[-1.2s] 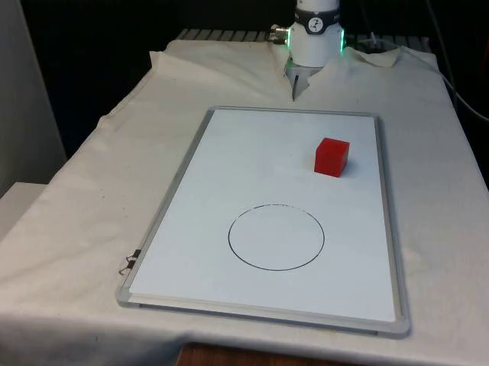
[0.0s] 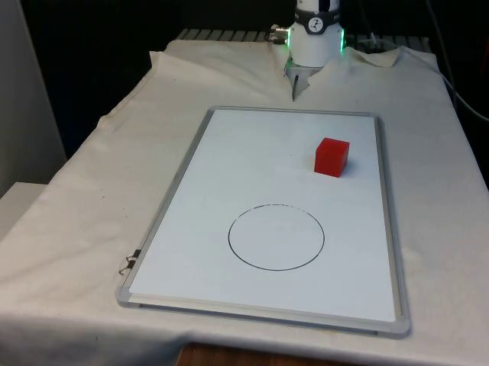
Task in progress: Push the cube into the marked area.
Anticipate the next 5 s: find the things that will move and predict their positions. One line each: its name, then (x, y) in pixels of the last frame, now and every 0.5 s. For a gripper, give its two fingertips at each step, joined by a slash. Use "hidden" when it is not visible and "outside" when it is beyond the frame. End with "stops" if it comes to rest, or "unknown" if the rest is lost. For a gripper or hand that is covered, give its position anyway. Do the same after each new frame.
red cube: (332, 157) (332, 157) (332, 157) (332, 157) (332, 157) (332, 157) (332, 157) (330, 159) (328, 162) (325, 165) (324, 177)
black robot gripper: (322, 11)/(326, 11) (335, 37)/(340, 38) (348, 60)/(353, 61) (368, 84)/(372, 85) (372, 114)/(376, 114) (358, 135)/(363, 135) (350, 147)/(355, 147) (344, 152)/(348, 152) (335, 156)/(340, 156) (326, 159)/(331, 160) (327, 170)/(332, 171)

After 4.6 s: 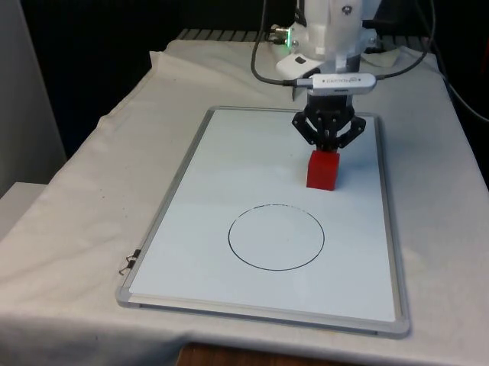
red cube: (323, 170) (324, 179) (325, 187) (325, 189) (321, 193) (313, 198) (304, 203) (294, 208) (285, 214) (281, 216) (281, 216)
black robot gripper: (324, 163)/(329, 164) (328, 172)/(332, 172) (331, 179)/(336, 180) (333, 182)/(337, 183) (333, 180)/(338, 182) (328, 184)/(333, 185) (320, 191)/(325, 193) (312, 199)/(317, 201) (304, 206)/(309, 208) (300, 195)/(305, 196) (298, 175)/(304, 177)

